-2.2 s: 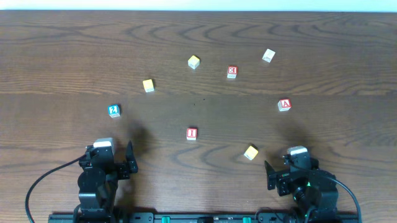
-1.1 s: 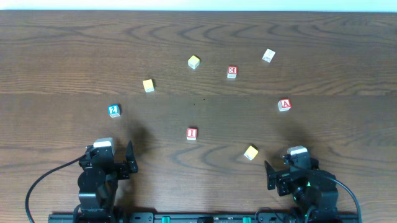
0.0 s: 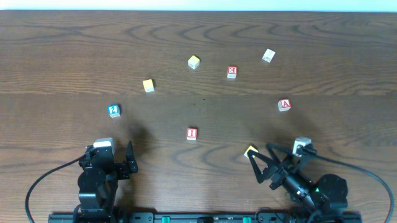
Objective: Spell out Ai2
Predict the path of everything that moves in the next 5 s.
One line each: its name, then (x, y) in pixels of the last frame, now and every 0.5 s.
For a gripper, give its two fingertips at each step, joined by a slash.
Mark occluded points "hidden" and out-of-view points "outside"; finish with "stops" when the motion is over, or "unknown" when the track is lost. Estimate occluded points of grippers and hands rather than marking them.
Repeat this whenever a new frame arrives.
robot's right gripper: (250, 152)/(267, 145) (251, 139)/(257, 139) (210, 122)/(226, 124) (176, 125)/(204, 123) (181, 133)/(208, 131) (182, 133)/(206, 132) (188, 134)/(200, 134) (195, 134)/(203, 134) (197, 92)/(205, 92) (207, 94)/(214, 95) (199, 97)/(207, 97)

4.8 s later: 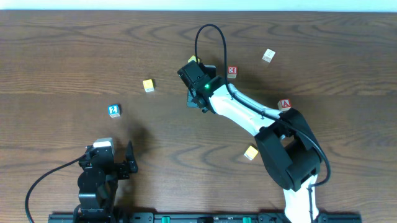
robot's right gripper: (200, 97)/(207, 97) (200, 97)/(209, 98) (198, 96)/(212, 97) (198, 81)/(227, 80) (263, 84)/(296, 87) (277, 101)/(305, 106) (271, 109)/(296, 109) (275, 107)/(290, 107) (276, 105)/(289, 105) (278, 103)/(287, 103) (261, 92)/(269, 92)

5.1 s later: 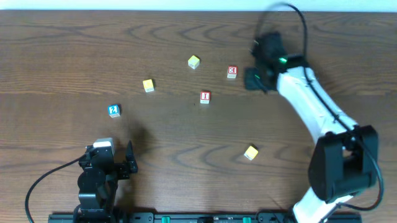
robot's left gripper: (98, 145)/(129, 143) (98, 145)/(129, 143) (98, 145)/(129, 143) (98, 145)/(129, 143) (98, 145)/(129, 143) (98, 145)/(129, 143) (98, 145)/(129, 143) (98, 145)/(129, 143) (103, 147)/(132, 142) (101, 150)/(129, 140) (95, 111)/(125, 108)
robot's right gripper: (247, 79)/(254, 78) (172, 83)/(181, 81) (183, 90)/(191, 90) (190, 91)/(199, 91) (192, 94)/(201, 94) (188, 93)/(202, 93) (181, 66)/(198, 65) (231, 67)/(266, 61) (264, 116)/(302, 106) (287, 151)/(331, 142) (267, 148)/(307, 136)

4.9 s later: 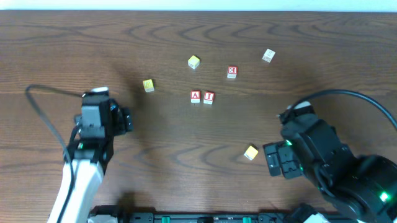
robot's left gripper: (90, 116)/(121, 112) (95, 106)/(123, 101) (99, 110)/(117, 105) (102, 112)/(118, 105) (109, 115)/(122, 110) (111, 112)/(119, 108) (111, 110)/(118, 108) (142, 74)/(150, 74) (207, 75)/(215, 77) (217, 88)/(225, 89) (219, 95)/(226, 96)
robot's right gripper: (270, 147)/(311, 136) (264, 151)/(304, 139) (261, 146)/(300, 135) (256, 141)/(295, 131) (255, 140)/(295, 130) (254, 138)/(294, 128) (252, 135)/(292, 125) (256, 121)/(297, 115) (304, 115)/(348, 121) (302, 120)/(345, 125) (302, 120)/(345, 125)

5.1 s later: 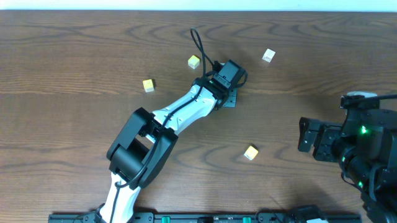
robot's left gripper: (220, 95)/(227, 96) (219, 97)/(226, 98) (220, 96)/(228, 97) (218, 97)/(228, 98) (218, 108)/(226, 109) (212, 97)/(213, 98) (189, 92)/(190, 92) (184, 94)/(184, 94) (181, 92)/(181, 92) (184, 92)/(185, 92) (189, 92)/(189, 92)
robot's right gripper: (302, 120)/(345, 125) (302, 120)/(345, 124) (302, 119)/(345, 124) (302, 119)/(345, 123) (300, 119)/(342, 123) (303, 110)/(303, 110) (263, 92)/(263, 92) (243, 93)/(243, 93) (236, 93)/(236, 93) (231, 95)/(231, 95) (226, 94)/(226, 94)

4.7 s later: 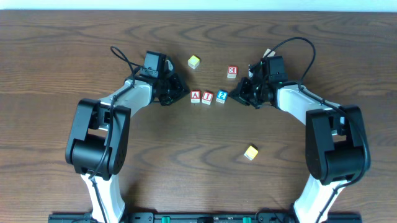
robot's left gripper: (188, 91)/(188, 91) (190, 92)/(190, 92) (192, 93)/(192, 93) (193, 94)/(193, 94) (194, 97)/(194, 96) (191, 98)/(191, 98) (174, 82)/(174, 82) (146, 125)/(148, 125) (119, 146)/(153, 151) (106, 147)/(142, 150) (81, 147)/(114, 139)
robot's right gripper: (230, 94)/(230, 94) (225, 95)/(225, 95) (223, 95)/(223, 95) (223, 93)/(223, 93) (224, 94)/(224, 94) (231, 95)/(231, 95) (249, 78)/(249, 78) (281, 133)/(288, 131) (271, 163)/(303, 156) stops

